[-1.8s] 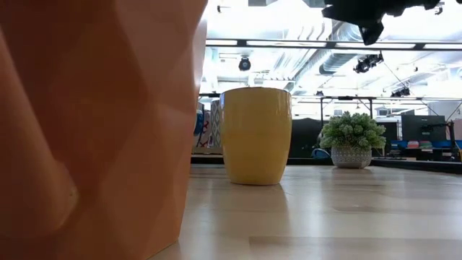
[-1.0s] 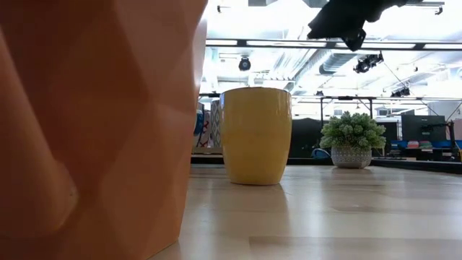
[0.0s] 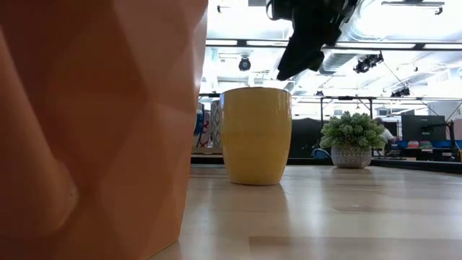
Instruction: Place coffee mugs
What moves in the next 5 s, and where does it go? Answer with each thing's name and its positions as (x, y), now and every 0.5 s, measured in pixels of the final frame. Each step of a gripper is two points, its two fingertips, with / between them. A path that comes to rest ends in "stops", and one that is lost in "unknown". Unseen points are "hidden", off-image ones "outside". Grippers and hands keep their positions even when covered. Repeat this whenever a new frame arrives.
robot's left gripper: outside outside outside outside outside (181, 10)/outside (219, 38)/(219, 27) (249, 54)/(253, 41) (252, 81)/(258, 70) (236, 93)/(242, 85) (234, 109)/(241, 102)
robot's right gripper: (280, 72)/(280, 79) (272, 65)/(272, 72) (265, 88)/(266, 94) (242, 94)/(243, 99) (276, 67)/(278, 71) (327, 31)/(325, 41) (336, 32)/(333, 42) (355, 42)/(351, 50) (378, 38)/(372, 47) (389, 41)/(383, 50) (393, 44)/(386, 53)

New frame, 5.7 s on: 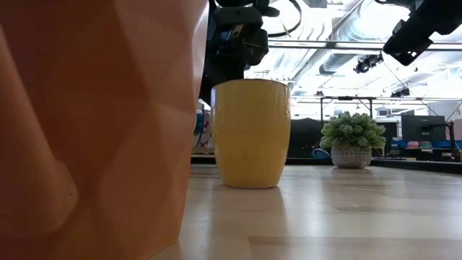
yellow mug: (250, 133) (245, 131) (247, 132) (246, 132) (243, 127) (222, 89) (201, 51) hidden hidden hidden hidden
robot's left gripper: (235, 111)/(242, 104) (231, 112)/(238, 106) (240, 109)/(247, 101) (239, 120)/(244, 115) (242, 125)/(242, 124) (263, 93)/(263, 93) (230, 33)/(230, 33) (184, 44)/(184, 44) (157, 74)/(157, 74) (149, 97)/(149, 97) (156, 108)/(156, 108)
robot's right gripper: (394, 41)/(387, 51) (394, 41)/(387, 51) (395, 41)/(387, 51) (395, 42)/(387, 52) (398, 46)/(389, 55) (403, 56)/(395, 64) (403, 55)/(395, 63) (402, 56)/(395, 64) (402, 57)/(395, 65) (399, 58)/(393, 66) (397, 57)/(391, 65)

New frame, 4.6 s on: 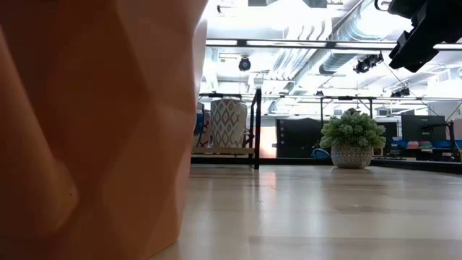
robot's left gripper: (151, 100)/(151, 100) (156, 109)/(156, 109) (160, 112)/(160, 112) (160, 113)/(160, 113) (160, 114)/(160, 114) (160, 114)/(160, 114) (162, 119)/(162, 119) (160, 119)/(160, 119) (159, 119)/(161, 118) (162, 109)/(164, 108) (171, 83)/(173, 80)
robot's right gripper: (399, 58)/(393, 66) (397, 57)/(391, 65) (394, 53)/(388, 61) (396, 52)/(389, 61) (396, 52)/(389, 61) (395, 51)/(389, 60) (396, 49)/(390, 58) (397, 49)/(390, 58) (399, 51)/(392, 61) (401, 54)/(394, 63) (402, 56)/(396, 65)

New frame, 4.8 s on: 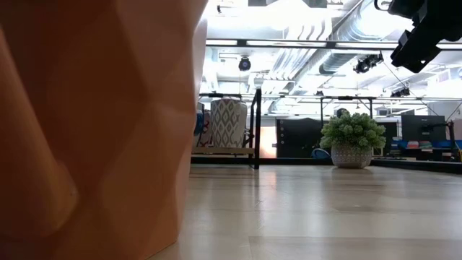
orange faceted mug: (90, 123) (90, 123) (90, 123) (90, 123) (90, 123) (90, 123) (90, 123) (90, 123) (90, 123) (90, 123) (129, 112)
robot's left gripper: (164, 97)/(166, 96) (179, 58)/(181, 53) (159, 34)/(159, 26) (154, 35)/(154, 25) (196, 36)/(198, 25) (225, 20)/(226, 6) outside outside (105, 34)/(104, 0) (99, 48)/(99, 17) (75, 132)/(72, 110)
robot's right gripper: (402, 55)/(395, 64) (395, 57)/(389, 65) (390, 52)/(384, 59) (389, 47)/(383, 56) (389, 47)/(383, 55) (384, 50)/(378, 58) (393, 55)/(386, 63) (398, 62)/(392, 70) (410, 71)/(403, 79) (413, 74)/(406, 81) (415, 77)/(408, 84)

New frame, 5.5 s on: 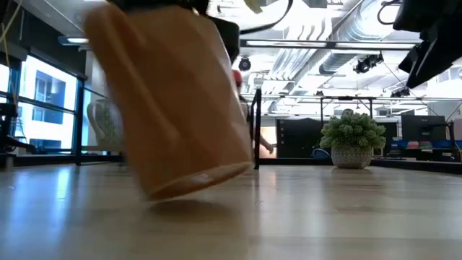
orange faceted mug: (173, 100) (156, 108) (149, 125) (154, 132) (155, 136) (155, 138) (155, 138) (155, 138) (157, 138) (168, 138) (167, 138)
robot's left gripper: (184, 132)/(184, 131) (147, 117)/(147, 117) (156, 130)/(157, 130) (166, 130)/(167, 130) (160, 130)/(160, 129) (165, 104)/(166, 101) (176, 67)/(183, 57) (171, 85)/(180, 77) (173, 96)/(183, 90) (186, 106)/(190, 102) (161, 104)/(161, 104)
robot's right gripper: (416, 80)/(409, 86) (424, 89)/(417, 95) stops

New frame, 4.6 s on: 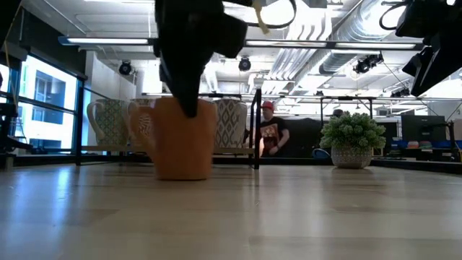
orange faceted mug: (178, 138) (162, 138) (180, 112) (183, 125) (186, 138) (186, 139) (186, 139) (186, 139) (184, 139) (175, 139) (173, 139)
robot's left gripper: (190, 104)/(191, 104) (152, 103)/(152, 103) (188, 56)/(186, 54) (183, 64)/(183, 64) (178, 97)/(178, 97) (189, 90)/(183, 87) (215, 46)/(221, 36) (237, 53)/(258, 40) (218, 88)/(238, 82) (214, 85)/(232, 80) (203, 85)/(221, 82)

